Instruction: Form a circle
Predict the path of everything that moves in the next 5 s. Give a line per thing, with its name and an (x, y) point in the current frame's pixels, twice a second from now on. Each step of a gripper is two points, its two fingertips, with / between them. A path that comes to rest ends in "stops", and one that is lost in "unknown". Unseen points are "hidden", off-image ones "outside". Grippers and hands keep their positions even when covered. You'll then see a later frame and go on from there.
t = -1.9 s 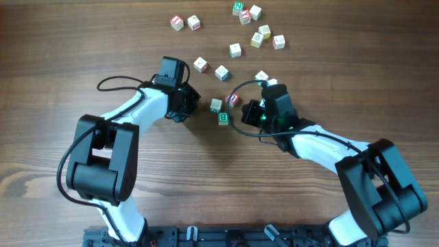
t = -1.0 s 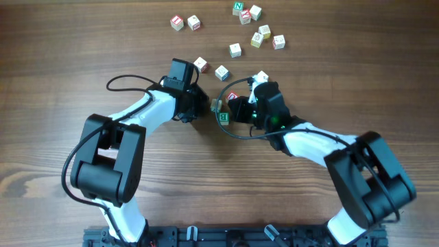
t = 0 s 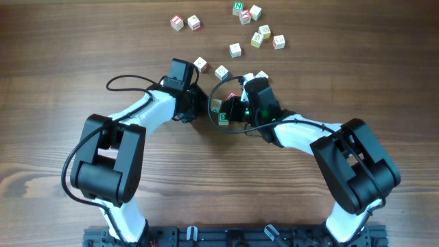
robot's right gripper: (223, 104)/(223, 104) (222, 102)/(222, 102) (222, 101)/(222, 101) (222, 100)/(222, 100) (222, 102)/(222, 102) (218, 105)/(218, 105) (219, 103)/(219, 103) (220, 105)/(221, 105) (222, 93)/(222, 93) (221, 94)/(221, 94) (241, 88)/(241, 88)

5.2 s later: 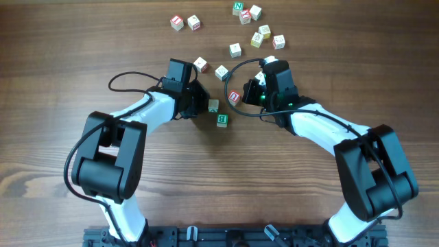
robot's right gripper: (244, 86)/(245, 86) (249, 85)/(249, 85) (250, 85)/(250, 85) (250, 85)/(251, 85) (247, 77)/(247, 77) (242, 84)/(242, 84) (236, 89)/(236, 89) (236, 96)/(236, 96) (246, 87)/(246, 87) (233, 81)/(234, 81) (227, 90)/(227, 90)

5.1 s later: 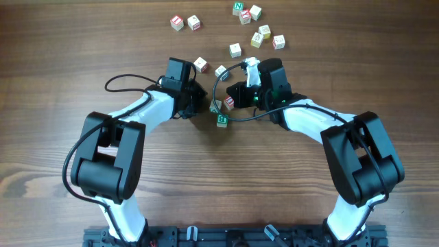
robot's left gripper: (202, 102)/(202, 101) (202, 102)/(202, 101) (202, 102)/(202, 101) (202, 102)/(202, 101) (202, 102)/(202, 101) (202, 102)/(202, 101) (202, 101)/(202, 101) (202, 101)/(202, 101) (202, 101)/(202, 101) (197, 103)/(197, 103) (184, 102)/(184, 101)
robot's right gripper: (227, 90)/(227, 90) (227, 92)/(227, 92) (226, 93)/(226, 93) (226, 94)/(226, 94) (226, 96)/(226, 96) (239, 88)/(239, 88) (242, 98)/(242, 98) (235, 100)/(236, 100) (234, 101)/(234, 101) (244, 89)/(245, 89) (227, 104)/(227, 104)

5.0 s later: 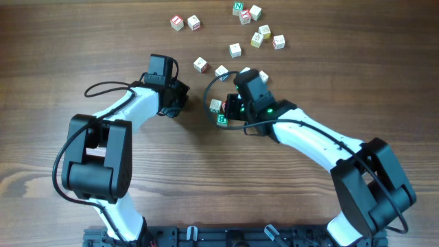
robot's right gripper: (227, 104)/(227, 104) (223, 108)/(223, 108) (221, 107)/(221, 107) (221, 108)/(221, 108) (220, 107)/(220, 107) (220, 107)/(221, 107) (222, 106)/(222, 106) (219, 103)/(220, 103) (248, 91)/(249, 91) (238, 97)/(238, 97) (233, 98)/(233, 98)

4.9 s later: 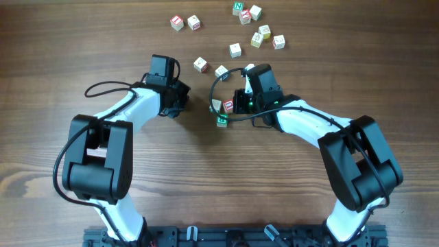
robot's right gripper: (234, 98)/(234, 98) (232, 98)/(232, 98) (237, 98)/(237, 98) (222, 82)/(222, 82) (218, 88)/(218, 88) (217, 94)/(217, 94) (216, 95)/(216, 95) (216, 96)/(216, 96) (216, 97)/(217, 97) (216, 97)/(217, 97) (224, 92)/(224, 92)

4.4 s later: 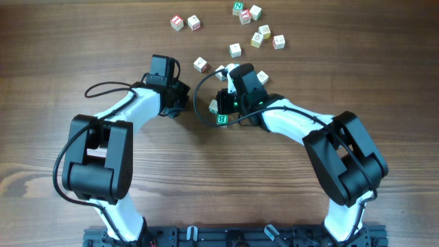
robot's right gripper: (216, 97)/(217, 97) (220, 95)/(220, 95) (254, 95)/(254, 95) (229, 136)/(229, 136) (225, 134)/(225, 134) (229, 128)/(229, 128) (226, 126)/(226, 127) (221, 131)/(221, 131) (244, 129)/(244, 129) (223, 133)/(223, 133) (217, 133)/(217, 133)

